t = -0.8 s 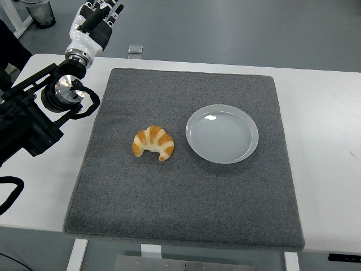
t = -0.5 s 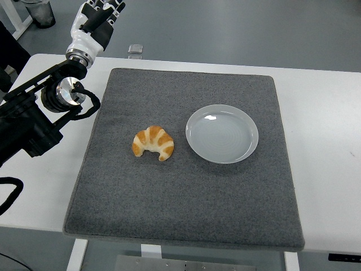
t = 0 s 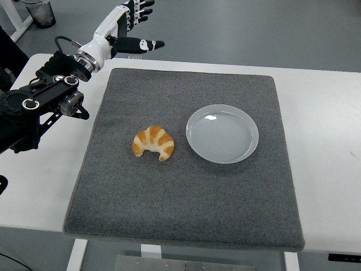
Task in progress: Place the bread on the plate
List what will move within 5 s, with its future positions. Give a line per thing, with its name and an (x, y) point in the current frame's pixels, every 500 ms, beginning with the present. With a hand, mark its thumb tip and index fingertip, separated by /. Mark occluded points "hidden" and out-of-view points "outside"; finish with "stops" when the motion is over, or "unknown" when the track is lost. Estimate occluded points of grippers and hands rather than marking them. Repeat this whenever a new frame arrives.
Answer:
croissant bread: (153, 142) (153, 142) (153, 142) (153, 142) (153, 142) (152, 143) (149, 143) (153, 141) (157, 121) (164, 78) (187, 63)
black and white robot hand: (164, 43)/(153, 3) (153, 90)/(170, 43) (139, 130)/(168, 92) (148, 145)/(177, 111) (153, 154)/(178, 129) (154, 156)/(175, 140) (152, 153)/(170, 142) (156, 149)/(173, 140) (161, 129)/(178, 120) (169, 88)/(188, 76) (191, 74)/(213, 63)

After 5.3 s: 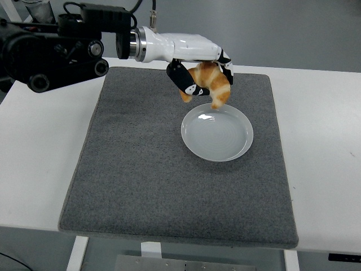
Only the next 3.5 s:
croissant bread: (206, 82) (210, 118) (210, 126) (212, 132) (211, 132) (214, 130) stops
black and white robot hand: (209, 93)/(232, 84) (213, 126)/(233, 120) (213, 132)/(231, 127) (214, 138)/(232, 132) (214, 138)/(232, 132) (217, 134)/(242, 117) (223, 103)/(249, 60) (228, 60)/(237, 5)

